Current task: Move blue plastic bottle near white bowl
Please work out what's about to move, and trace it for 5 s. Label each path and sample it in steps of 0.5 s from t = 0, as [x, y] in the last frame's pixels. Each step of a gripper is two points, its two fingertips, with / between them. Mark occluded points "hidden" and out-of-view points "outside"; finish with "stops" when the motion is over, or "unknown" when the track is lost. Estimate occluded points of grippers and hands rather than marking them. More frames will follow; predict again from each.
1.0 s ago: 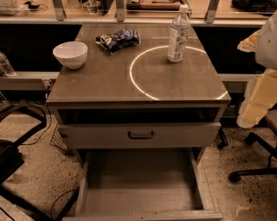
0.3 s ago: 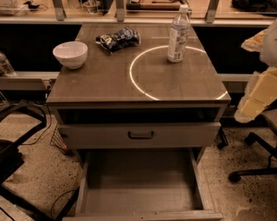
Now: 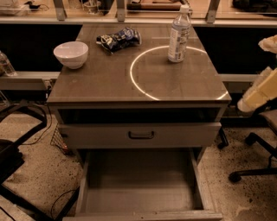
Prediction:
robot gripper: [243, 108]/[240, 104] [247, 85]/[246, 81] [249, 57]/[250, 52] [239, 54]/[240, 49] [209, 47]/[212, 44] [199, 46]/[202, 42] [189, 45]/[191, 41] [178, 43]/[184, 38] [170, 41]/[176, 34] [170, 36]/[174, 31] [168, 32]/[172, 28]

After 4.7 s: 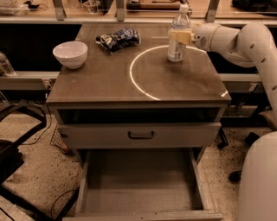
clear plastic water bottle: [179, 36] [177, 33] [174, 30] [169, 25] [151, 23] [128, 27] [107, 36] [96, 43] [90, 49] [87, 54] [86, 54]
robot gripper: [170, 34]/[174, 30] [168, 32]/[171, 27] [165, 29]/[169, 25] [160, 24]/[164, 20] [142, 21]/[145, 17] [118, 23]/[122, 19] [96, 32]/[100, 28] [85, 42]/[90, 36] [79, 50]/[84, 43] [76, 54]/[81, 47] [75, 54]/[80, 47]

